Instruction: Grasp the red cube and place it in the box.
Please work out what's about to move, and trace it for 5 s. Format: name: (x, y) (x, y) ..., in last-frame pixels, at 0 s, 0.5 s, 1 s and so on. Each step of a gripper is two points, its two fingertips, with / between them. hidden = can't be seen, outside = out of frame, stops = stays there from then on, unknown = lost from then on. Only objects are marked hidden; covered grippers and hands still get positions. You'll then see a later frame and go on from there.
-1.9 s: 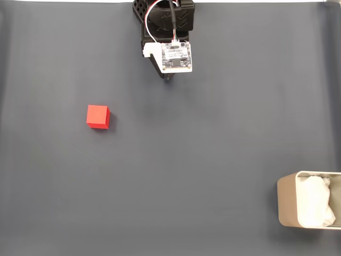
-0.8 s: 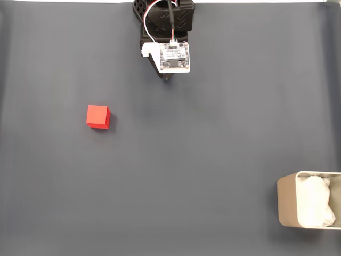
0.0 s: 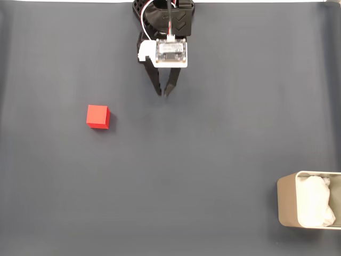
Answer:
black gripper: (160, 95)/(166, 97) (167, 101)/(173, 101) (146, 96)/(154, 97) (111, 88)/(119, 90) (76, 72)/(82, 76) (77, 70)/(100, 84) (80, 80)/(123, 100) (86, 89)/(137, 110) (85, 97)/(135, 116) (84, 101)/(136, 122) (81, 107)/(134, 126)

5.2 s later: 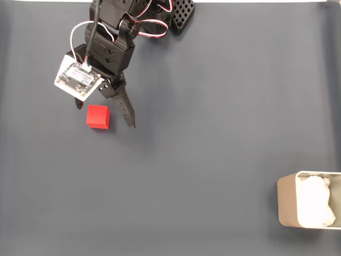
red cube: (98, 117) (98, 117) (100, 116) (102, 116) (103, 117) (104, 117) (104, 117) (104, 117) (104, 117) (104, 117) (114, 120)
black gripper: (79, 109)/(133, 127) (81, 111)/(134, 129) (87, 112)/(140, 130) (90, 112)/(144, 129) (91, 111)/(145, 129) (93, 111)/(147, 128) (94, 111)/(140, 126) (94, 110)/(134, 125) (95, 111)/(125, 123) (95, 111)/(117, 122) (105, 114)/(128, 123)

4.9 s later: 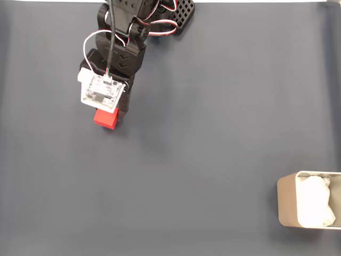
red cube: (107, 117) (145, 129) (220, 134) (289, 143) (319, 180) (339, 187) (339, 192) (340, 193) (340, 195) (324, 197) (307, 200)
black gripper: (98, 111)/(119, 121) (133, 126)/(161, 131) (202, 135)/(234, 128) (268, 147)/(298, 129) (299, 186)/(326, 166) (322, 193)/(340, 172) (323, 199)/(340, 177) (326, 199)/(340, 178) (326, 201)/(340, 180) (331, 202)/(340, 177) (336, 203)/(340, 173)

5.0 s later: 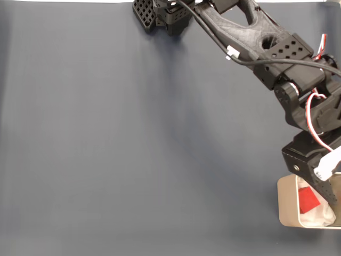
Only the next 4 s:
black gripper: (336, 203)/(340, 173) (324, 202)/(332, 192) (264, 200)/(273, 199) (176, 150)/(184, 150) (167, 119)/(174, 119) (165, 106)/(171, 107) (163, 88)/(169, 89) (162, 78)/(167, 80) (161, 77)/(167, 79)

